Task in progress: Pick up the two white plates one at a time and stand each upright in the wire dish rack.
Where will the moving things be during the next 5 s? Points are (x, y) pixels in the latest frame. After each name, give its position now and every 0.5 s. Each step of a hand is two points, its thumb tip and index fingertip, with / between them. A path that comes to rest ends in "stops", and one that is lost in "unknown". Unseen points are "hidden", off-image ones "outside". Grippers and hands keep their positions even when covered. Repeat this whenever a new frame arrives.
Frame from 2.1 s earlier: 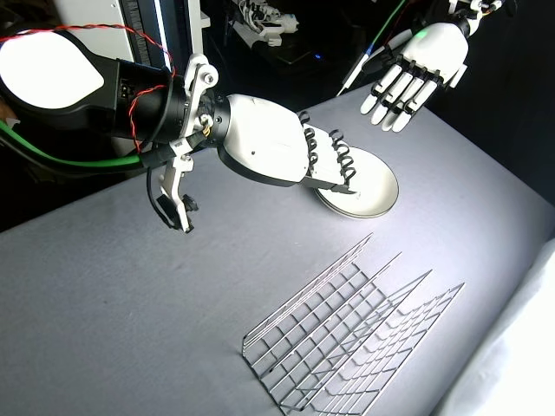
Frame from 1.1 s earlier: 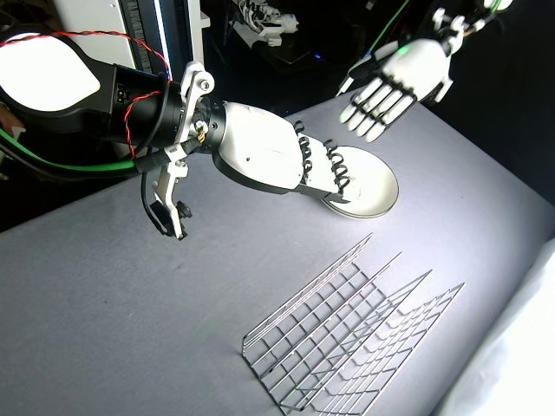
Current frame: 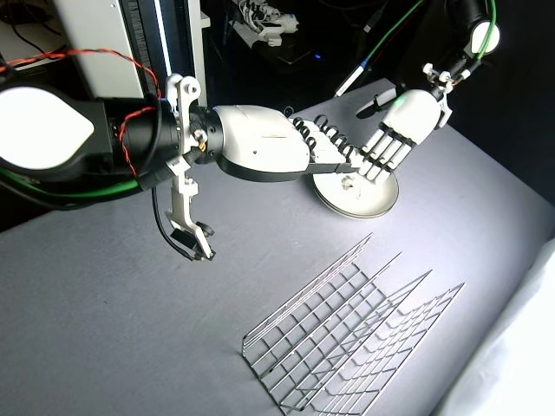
white plate with dark rim: (356, 181) (356, 181) (354, 181) (348, 183) (342, 185) (342, 185) (343, 185) (342, 183) (342, 182) (342, 180) (352, 172)
left robot hand: (282, 141)/(347, 146) (265, 148)/(329, 149) (264, 159)/(331, 150) (252, 188)/(329, 153) (263, 208)/(334, 157) (279, 214)/(346, 170) (306, 205)/(354, 176) (314, 200)/(354, 173) (322, 196)/(354, 170) (330, 191)/(354, 166) (340, 173)/(366, 155)
right robot hand: (357, 115)/(353, 166) (363, 117)/(359, 167) (358, 119)/(353, 167) (347, 126)/(335, 172) (338, 133)/(328, 178) (338, 133)/(328, 178) (338, 133)/(328, 178) (352, 122)/(348, 169) (365, 111)/(368, 161) (378, 101)/(388, 153) (380, 93)/(398, 144)

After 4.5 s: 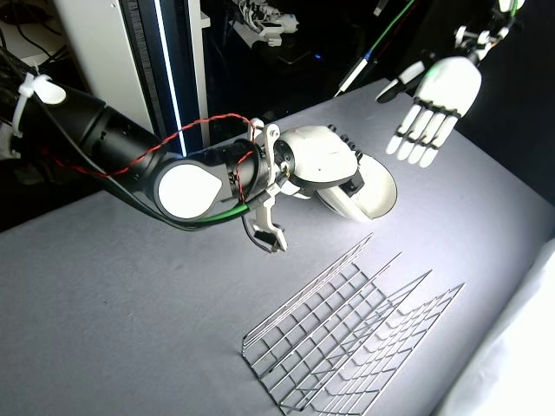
white plate with dark rim: (342, 180) (352, 172) (361, 164) (371, 160) (379, 174) (388, 187) (396, 199) (398, 216) (387, 250) (359, 297) (314, 354)
left robot hand: (330, 191)/(354, 166) (340, 173)/(366, 155) (350, 155)/(377, 143) (359, 143)/(389, 136) (367, 154)/(400, 146) (376, 165)/(412, 155) (384, 176)/(423, 165) (385, 192)/(426, 184) (371, 225)/(415, 222) (342, 275)/(383, 279) (297, 340)/(331, 349)
right robot hand: (378, 101)/(388, 153) (380, 93)/(398, 144) (382, 86)/(407, 136) (385, 80)/(415, 130) (388, 83)/(418, 132) (392, 85)/(420, 135) (395, 88)/(422, 137) (396, 88)/(421, 137) (396, 88)/(420, 139) (387, 95)/(407, 146) (370, 108)/(382, 161)

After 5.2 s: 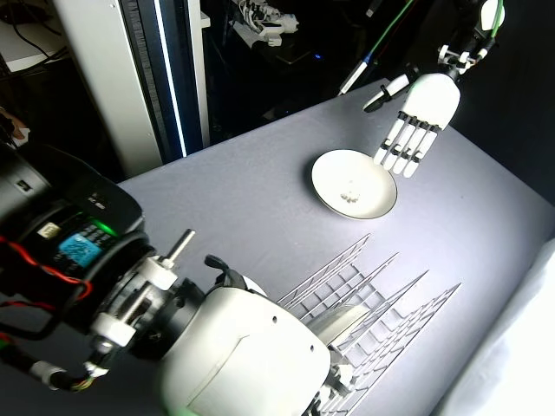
white plate with dark rim: (307, 363) (325, 358) stops
white plate with dark rim: (355, 185) (355, 185) hidden hidden (361, 182) (369, 179) (369, 180) (369, 180) (369, 180) (366, 178) (364, 177)
left robot hand: (291, 348)/(328, 358) (300, 321)/(388, 340) (318, 264)/(432, 248) (322, 216)/(444, 173) (299, 199)/(400, 155) (289, 192)/(374, 152) (303, 197)/(378, 158) (317, 202)/(383, 164) (329, 204)/(386, 169) (338, 196)/(382, 167) (346, 189)/(378, 165)
right robot hand: (365, 110)/(376, 163) (362, 117)/(374, 169) (360, 119)/(373, 171) (358, 120)/(371, 172) (356, 121)/(368, 174) (355, 122)/(368, 176) (355, 122)/(368, 176) (355, 122)/(368, 176) (356, 122)/(370, 176) (365, 121)/(383, 175) (374, 119)/(396, 174)

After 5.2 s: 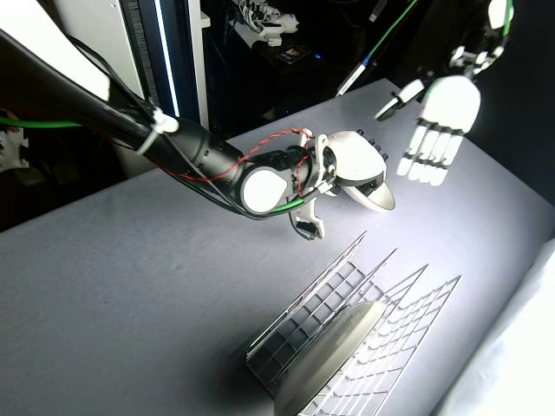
white plate with dark rim: (329, 361) (329, 361) (329, 361) (329, 361) (329, 361) (329, 361) (329, 361) (326, 362) (322, 368) (315, 373) (315, 373)
white plate with dark rim: (362, 176) (357, 165) (365, 152) (381, 153) (394, 167) (385, 215) (369, 247) (362, 256) (360, 263) stops
left robot hand: (349, 185)/(376, 165) (347, 163)/(373, 151) (355, 140)/(383, 130) (371, 132)/(405, 125) (383, 144)/(421, 138) (374, 192)/(414, 188) (356, 227)/(394, 227) (345, 238)/(385, 239) (338, 246)/(397, 247) (335, 242)/(437, 233) (332, 200)/(435, 165)
right robot hand: (377, 119)/(401, 173) (390, 112)/(419, 168) (392, 110)/(422, 166) (392, 110)/(421, 166) (392, 110)/(421, 166) (391, 111)/(420, 166) (391, 111)/(420, 166) (391, 111)/(420, 166) (391, 111)/(419, 166) (389, 110)/(417, 165) (384, 105)/(408, 161)

